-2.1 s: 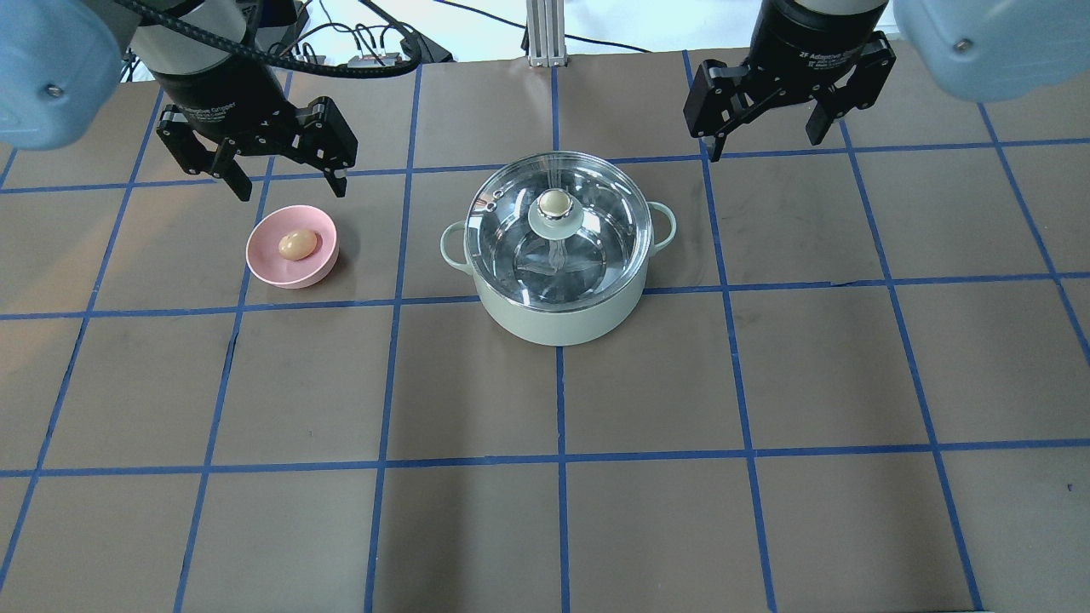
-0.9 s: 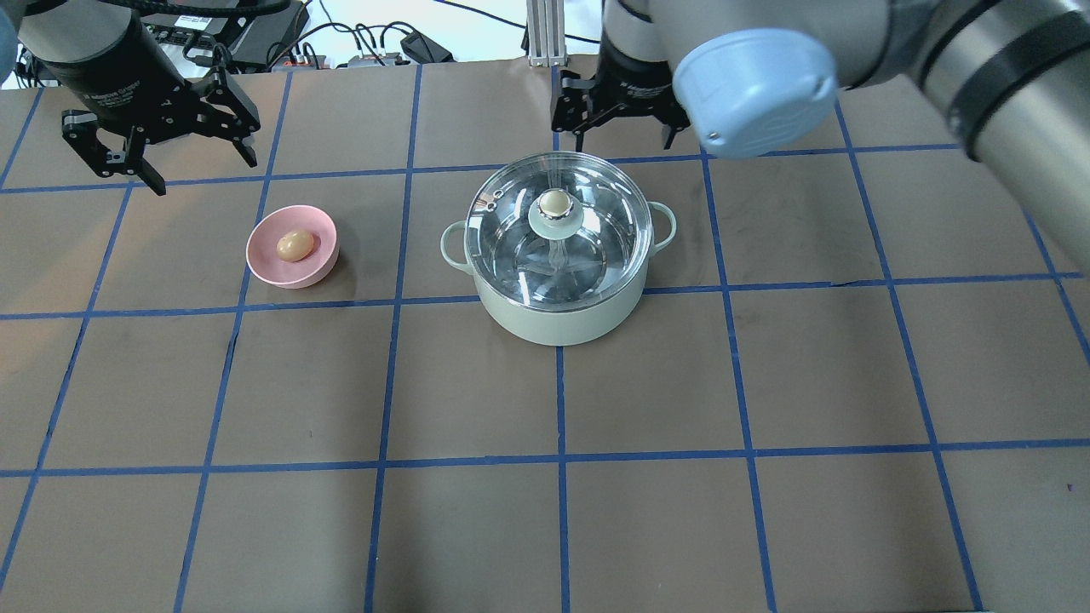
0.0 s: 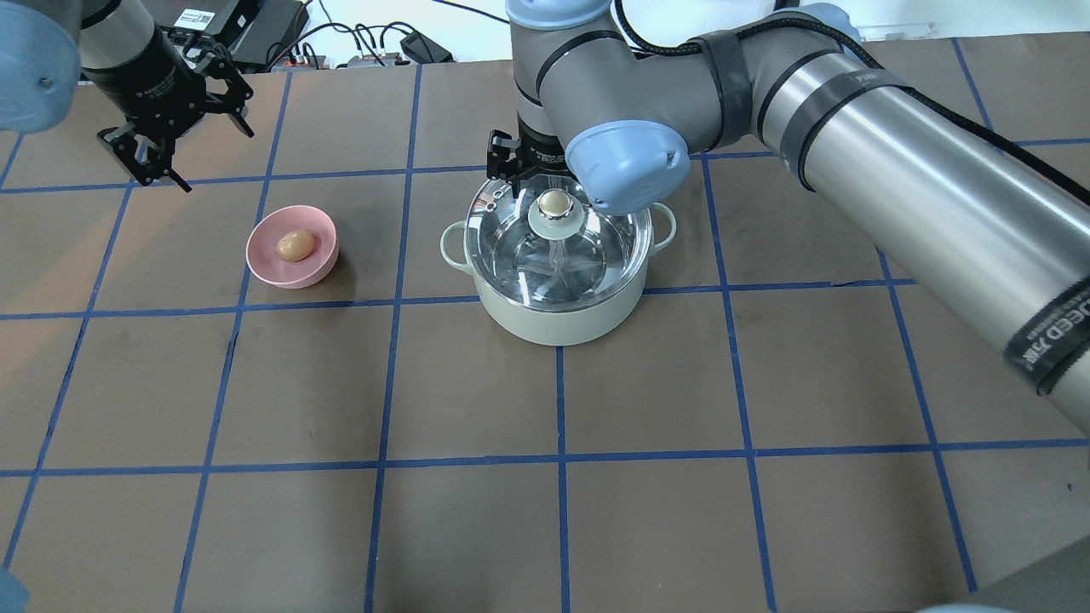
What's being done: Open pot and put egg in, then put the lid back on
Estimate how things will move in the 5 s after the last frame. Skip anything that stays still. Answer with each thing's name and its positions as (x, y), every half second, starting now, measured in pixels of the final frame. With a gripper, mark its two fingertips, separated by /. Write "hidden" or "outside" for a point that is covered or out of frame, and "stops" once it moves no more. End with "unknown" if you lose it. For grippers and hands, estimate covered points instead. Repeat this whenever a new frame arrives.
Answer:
glass pot lid: (559, 230) (559, 230) (585, 210) (611, 189) (643, 169) (798, 143) (843, 145) (844, 150) stops
robot's left gripper: (199, 189)/(249, 137) (236, 211)/(268, 166) (264, 231)/(287, 202) (270, 247)/(293, 217) (246, 249)/(272, 217) (246, 251)/(272, 218) (252, 252)/(278, 215) (264, 251)/(285, 215) (270, 254)/(290, 220) (279, 260)/(299, 227) (284, 263)/(303, 230)
robot's right gripper: (518, 193)/(587, 201) (525, 204)/(586, 211) (535, 209)/(572, 213) (536, 188)/(574, 192) (624, 142)/(665, 143) (767, 118)/(810, 115) (826, 121)/(871, 119) (824, 128)/(869, 126) stops

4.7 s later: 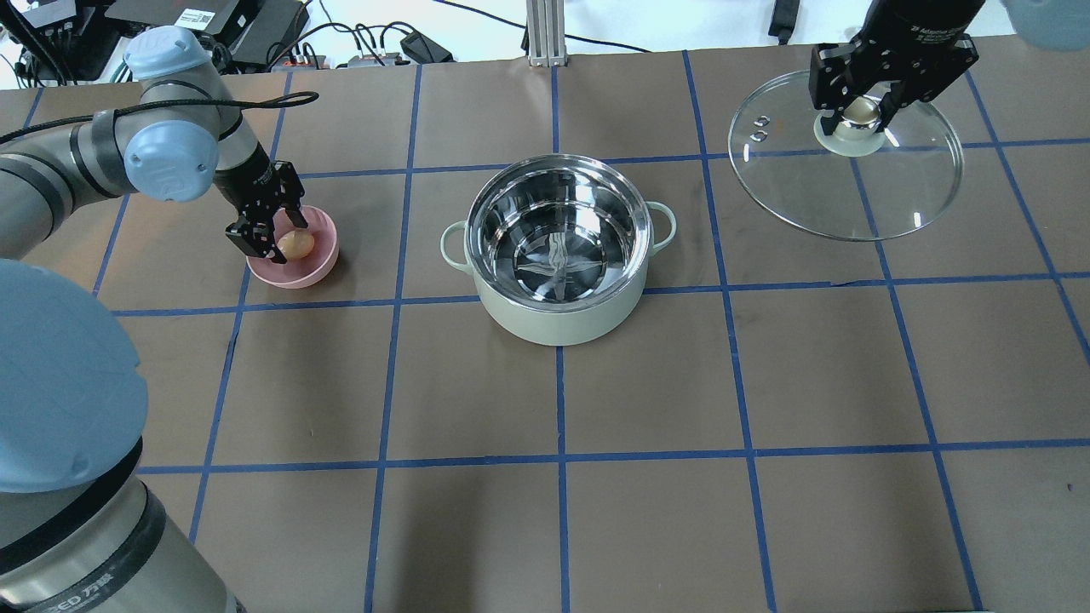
brown egg: (296, 245) (296, 245) (294, 243) (292, 241) (289, 237) (277, 213) (312, 187) (411, 170) (479, 194) (548, 218) (604, 242)
robot's left gripper: (282, 260)/(301, 227) (285, 265)/(305, 232) (288, 268)/(307, 236) (293, 269)/(307, 245) (288, 258)/(300, 237) (274, 224)/(284, 200) (346, 196)/(351, 170) (446, 176)/(445, 149) (526, 188)/(520, 162) (568, 211)/(560, 183) (557, 202)/(560, 141)

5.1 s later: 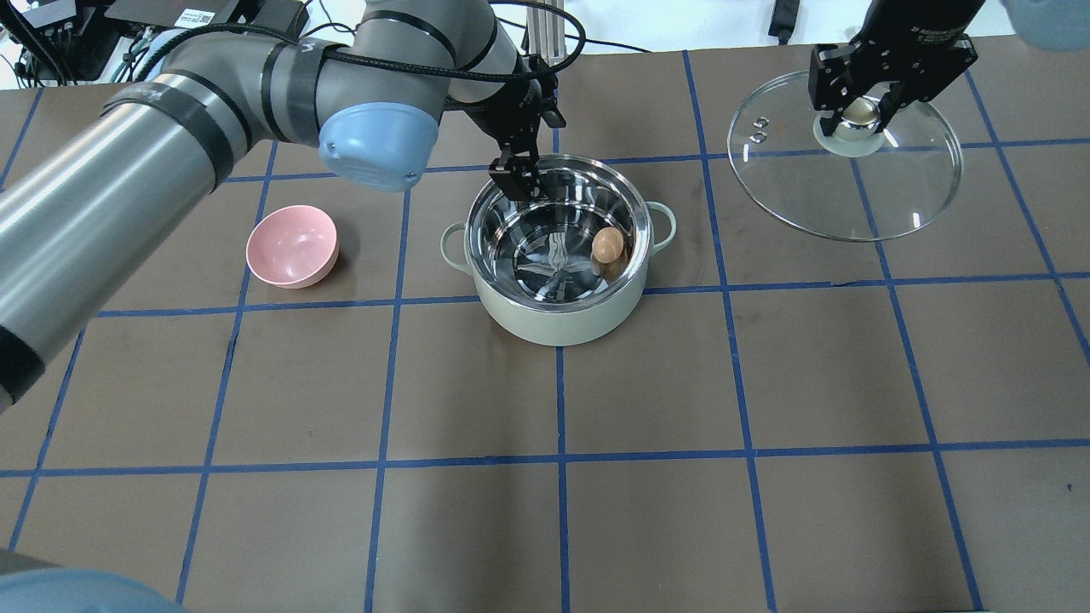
glass pot lid: (845, 155) (845, 155) (845, 155) (845, 155) (844, 155) (822, 151) (666, 175) (560, 193) (553, 217) (555, 224) (555, 226)
robot's left gripper: (549, 196)/(558, 133) (419, 143)/(461, 82) (246, 140)/(313, 105) (148, 140)/(233, 120) (145, 176)/(235, 155) (169, 188)/(257, 161) (188, 186)/(277, 162) (218, 180)/(303, 165) (234, 181)/(316, 169) stops
robot's right gripper: (822, 130)/(867, 128) (822, 130)/(867, 127) (823, 129)/(867, 127) (822, 129)/(867, 127) (823, 128)/(867, 126) (775, 123)/(820, 125) (615, 140)/(656, 147) (539, 163)/(578, 173) (531, 182)/(568, 191) (533, 195)/(570, 203) (534, 197)/(571, 206)

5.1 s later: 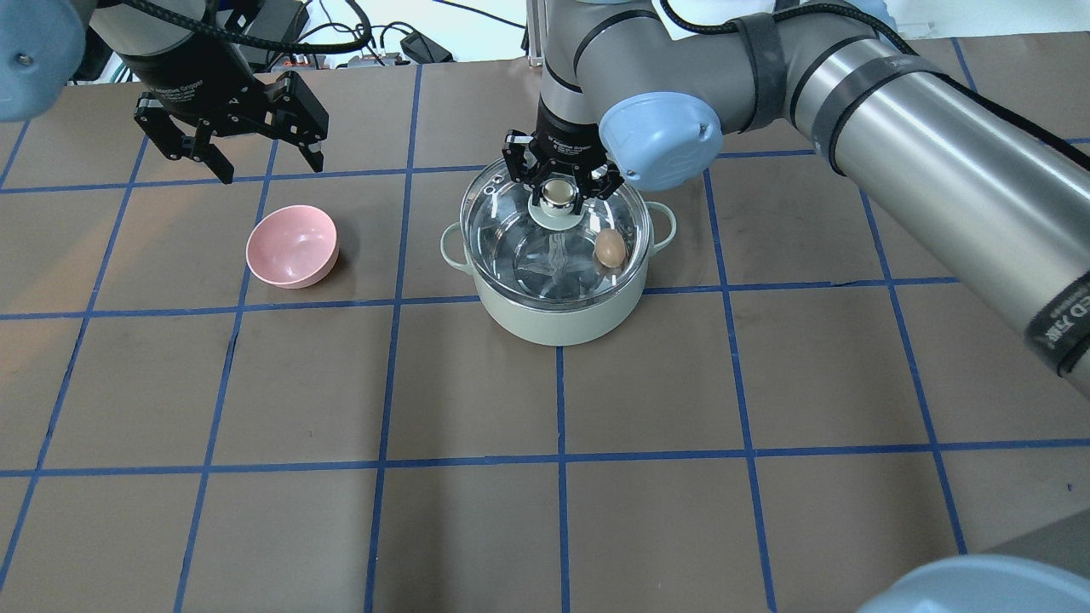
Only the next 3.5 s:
robot's right gripper: (535, 197)/(571, 206) (528, 197)/(583, 210) (563, 147)/(636, 158) (729, 112)/(815, 109) (741, 122)/(830, 116) (731, 127)/(821, 120) stops

